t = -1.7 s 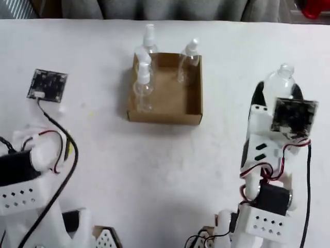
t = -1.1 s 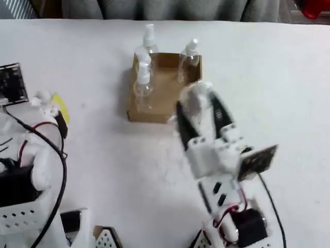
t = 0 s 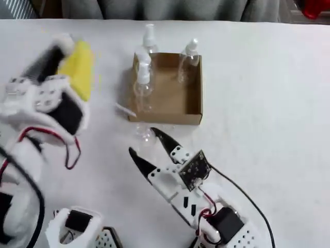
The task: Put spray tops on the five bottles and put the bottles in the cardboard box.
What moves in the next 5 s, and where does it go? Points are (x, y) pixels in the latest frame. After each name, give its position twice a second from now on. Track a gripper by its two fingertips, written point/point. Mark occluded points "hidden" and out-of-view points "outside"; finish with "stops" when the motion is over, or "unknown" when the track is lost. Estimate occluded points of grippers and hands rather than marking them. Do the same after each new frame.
white spray top: (76, 59) (92, 66) (104, 71) (112, 72) (108, 66) (113, 68) (117, 78) (120, 88) (128, 99) (137, 110) (136, 113)
left gripper: (63, 42)/(82, 40) (82, 49)/(101, 48) (96, 55)/(114, 55) (105, 56)/(123, 58) (99, 50)/(118, 51) (105, 52)/(123, 52) (109, 63)/(126, 64) (114, 74)/(129, 76) (122, 88)/(136, 90) (132, 101)/(146, 104) (131, 106)/(146, 109)
right gripper: (129, 147)/(151, 128) (130, 149)/(151, 129) (130, 149)/(151, 129) (130, 149)/(151, 129) (130, 149)/(151, 129) (129, 149)/(150, 129) (129, 150)/(150, 130) (129, 150)/(150, 130) (129, 151)/(150, 130) (129, 153)/(149, 131) (130, 156)/(149, 131)

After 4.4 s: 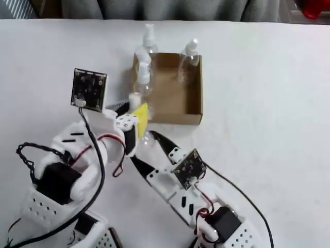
clear plastic bottle: (146, 144) (146, 145) (146, 145) (146, 146) (148, 145) (152, 142) (159, 130) (167, 118) (161, 116) (153, 116) (157, 110)
white spray top: (137, 109) (136, 112) (137, 118) (138, 124) (139, 125) (142, 121) (155, 109) (168, 96) (167, 96) (164, 97) (183, 111)
left gripper: (132, 101)/(146, 103) (131, 104)/(146, 106) (131, 114)/(147, 118) (130, 124)/(148, 129) (128, 127)/(150, 135) (125, 127)/(151, 137) (127, 134)/(141, 139) (128, 141)/(131, 142) (145, 144)/(148, 147) (154, 141)/(158, 146) (144, 133)/(148, 134)
right gripper: (129, 153)/(150, 131) (129, 156)/(149, 131) (130, 156)/(149, 131) (132, 157)/(150, 131) (134, 157)/(152, 130) (137, 153)/(156, 127) (144, 136)/(167, 115) (151, 119)/(179, 103) (147, 115)/(178, 99) (141, 113)/(174, 99) (150, 113)/(180, 98)

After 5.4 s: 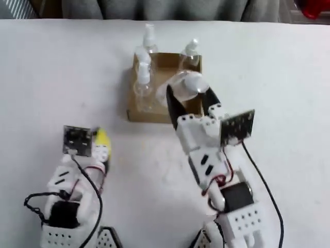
clear plastic bottle: (177, 89) (191, 81) (188, 78) (187, 76) (188, 76) (187, 78) (187, 79) stops
white spray top: (195, 84) (203, 70) (196, 65) (194, 62) (193, 62) (191, 63) (189, 64) stops
left gripper: (97, 128)/(101, 128) (82, 136)/(86, 136) (86, 143)/(90, 143) (89, 147)/(93, 147) stops
right gripper: (169, 85)/(203, 82) (183, 73)/(210, 70) (178, 70)/(205, 67) (178, 68)/(203, 66) (179, 71)/(203, 67) (178, 73)/(202, 69) stops

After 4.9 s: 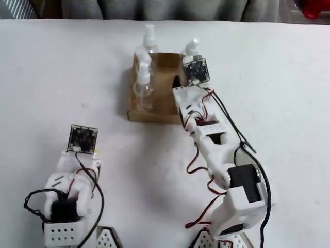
left gripper: (89, 147)/(93, 147) (89, 147)/(93, 147) (89, 147)/(93, 147) (89, 147)/(93, 147) (89, 147)/(93, 147) (89, 147)/(93, 147) (89, 147)/(93, 147) (89, 147)/(93, 147) (90, 166)/(93, 167) (90, 175)/(94, 176) (90, 175)/(94, 176)
right gripper: (177, 75)/(202, 71) (178, 77)/(205, 71) (179, 76)/(207, 70) (177, 72)/(207, 65) (176, 69)/(207, 60) (186, 70)/(211, 64) (209, 91)/(215, 91) (211, 121)/(217, 121) (213, 156)/(219, 156) (211, 172)/(217, 172) (211, 172)/(217, 172)

